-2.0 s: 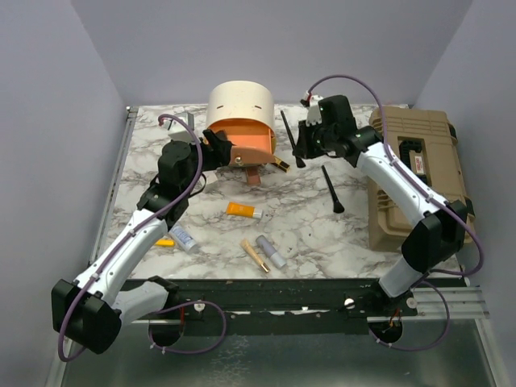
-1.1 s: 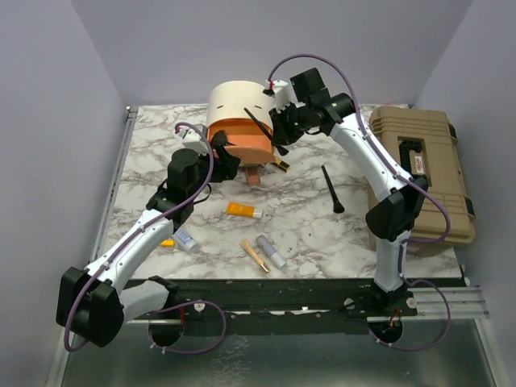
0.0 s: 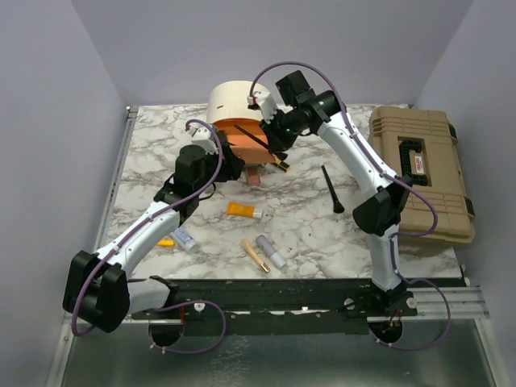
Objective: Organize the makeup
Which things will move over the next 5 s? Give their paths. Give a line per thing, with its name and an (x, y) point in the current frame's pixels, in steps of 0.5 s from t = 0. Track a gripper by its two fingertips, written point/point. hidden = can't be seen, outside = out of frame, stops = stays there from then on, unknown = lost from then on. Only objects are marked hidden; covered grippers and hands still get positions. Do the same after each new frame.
black makeup brush: (260, 141) (254, 140) (248, 140) (245, 143) stops
black makeup brush: (333, 190) (333, 190) (333, 190) (333, 190) (333, 190) (333, 190) (333, 190) (333, 190) (333, 190) (327, 191) (308, 189)
robot's right gripper: (270, 151)/(271, 150) (266, 149)/(267, 148) (261, 144)/(263, 142) (253, 145)/(257, 138) (255, 134)/(260, 127) (280, 132)/(288, 127) (315, 138)/(326, 138) (323, 179)/(332, 179) (329, 187)/(337, 186) (332, 196)/(336, 196) (303, 192)/(307, 192)

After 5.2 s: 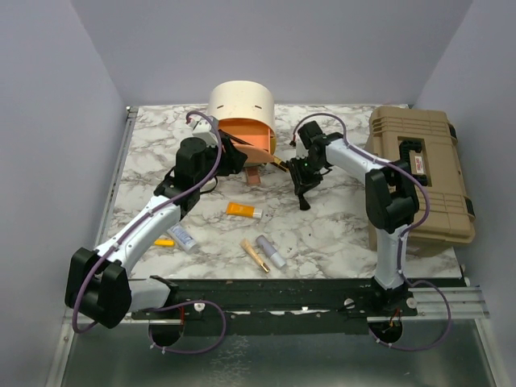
black makeup brush: (298, 186) (298, 186) (300, 186) (299, 165) (288, 128) (273, 120) (266, 130) (260, 133) (254, 137) (249, 139) (250, 139)
robot's right gripper: (297, 193)/(303, 192) (300, 201)/(308, 201) (300, 196)/(303, 196) (301, 172)/(304, 172) (290, 140)/(292, 139) (280, 139)/(282, 137) (272, 140)/(274, 138) (259, 139)/(261, 137) (261, 142)/(263, 139) (260, 140)/(264, 134) (263, 136)/(273, 126)

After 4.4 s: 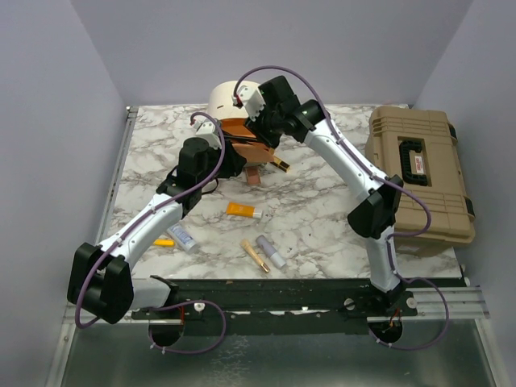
black makeup brush: (249, 139) (250, 139) (250, 139) (250, 139) (249, 139) (248, 140) (246, 141) (244, 142) (242, 141) stops
robot's left gripper: (236, 159)/(246, 159) (236, 159)/(246, 159) (236, 159)/(246, 159) (236, 159)/(246, 159) (236, 159)/(246, 159) (236, 161)/(246, 161) (236, 161)/(246, 161) (236, 161)/(246, 161) (227, 157)/(245, 157) (195, 135)/(221, 133) (184, 143)/(208, 135)
robot's right gripper: (259, 140)/(264, 133) (260, 138)/(270, 127) (279, 145)/(290, 143) (272, 134)/(282, 135) (271, 137)/(279, 138) (270, 141)/(270, 141) (262, 143)/(262, 143) (259, 138)/(266, 139) (263, 136)/(271, 136) (257, 152)/(265, 149) (232, 167)/(240, 163)

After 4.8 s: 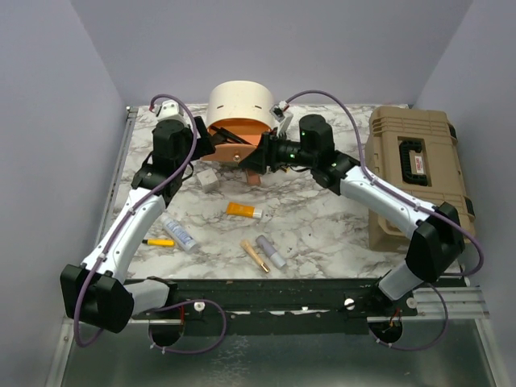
peach drawer with gold knob: (239, 141) (238, 139) (237, 137) (237, 134) (239, 130) (239, 127) stops
robot's left gripper: (186, 142)/(211, 136) (183, 144)/(207, 136) (182, 148)/(206, 139) (187, 150)/(209, 143) (194, 151)/(215, 145) (204, 154)/(224, 149) (213, 163)/(232, 160) (228, 159)/(244, 156) (232, 156)/(245, 153) (236, 151)/(245, 149) (240, 152)/(243, 151)
robot's right gripper: (240, 164)/(247, 160) (230, 163)/(239, 159) (232, 152)/(241, 148) (236, 146)/(243, 142) (241, 136)/(246, 134) (241, 132)/(246, 130) (240, 126)/(255, 120) (262, 86)/(285, 84) (259, 102)/(275, 106) (250, 104)/(261, 107) (248, 104)/(259, 105)

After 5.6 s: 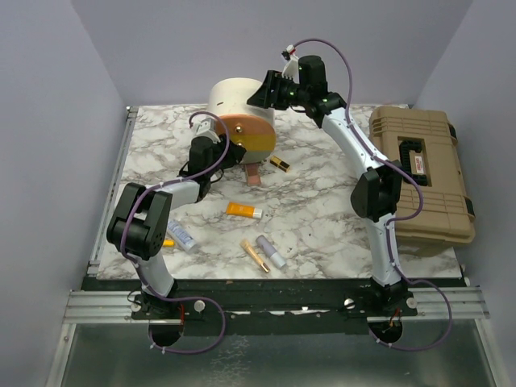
peach drawer with gold knob: (241, 125) (241, 123) (242, 121) (241, 120) (239, 120) (238, 120) (238, 121) (237, 122) (235, 122) (230, 120) (230, 120)
yellow drawer with gold knob: (242, 143) (242, 141) (242, 139) (240, 143) (237, 148) (235, 149) (234, 150) (233, 152) (231, 151) (226, 149) (226, 149)
robot's left gripper: (237, 150)/(244, 148) (238, 143)/(245, 141) (236, 140)/(239, 139) (232, 148)/(236, 148) (229, 157)/(232, 157) (227, 161)/(230, 161) (227, 162)/(230, 161) (226, 164)/(230, 164) (224, 164)/(228, 163) (219, 164)/(224, 163) (215, 164)/(225, 161)
robot's right gripper: (247, 104)/(258, 105) (247, 103)/(258, 104) (249, 102)/(259, 103) (249, 101)/(259, 103) (249, 101)/(259, 103) (248, 101)/(260, 103) (262, 105)/(275, 108) (277, 143)/(289, 145) (266, 146)/(273, 148) (262, 146)/(269, 148) (265, 158)/(274, 159)

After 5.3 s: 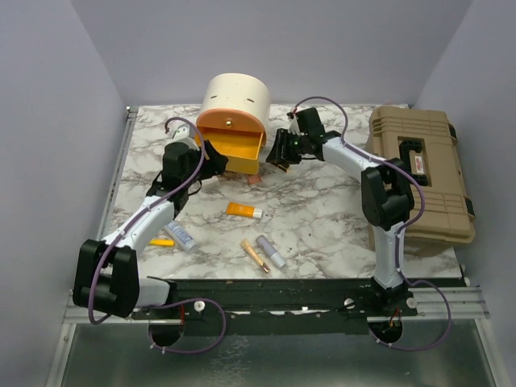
robot's left gripper: (211, 162)/(227, 158) (190, 180)/(210, 175) (195, 193)/(217, 186) (197, 183)/(219, 177) (201, 187)/(212, 183) (195, 189)/(214, 183) (200, 184)/(216, 178) (192, 194)/(207, 189) (192, 191)/(207, 186) (187, 185)/(203, 180) (181, 159)/(198, 154)
robot's right gripper: (267, 161)/(276, 163) (267, 157)/(277, 160) (268, 157)/(278, 160) (269, 157)/(280, 159) (269, 157)/(280, 160) (269, 158)/(280, 161) (269, 157)/(280, 159) (269, 157)/(279, 160) (269, 156)/(280, 158) (271, 152)/(283, 154) (256, 139)/(268, 141)

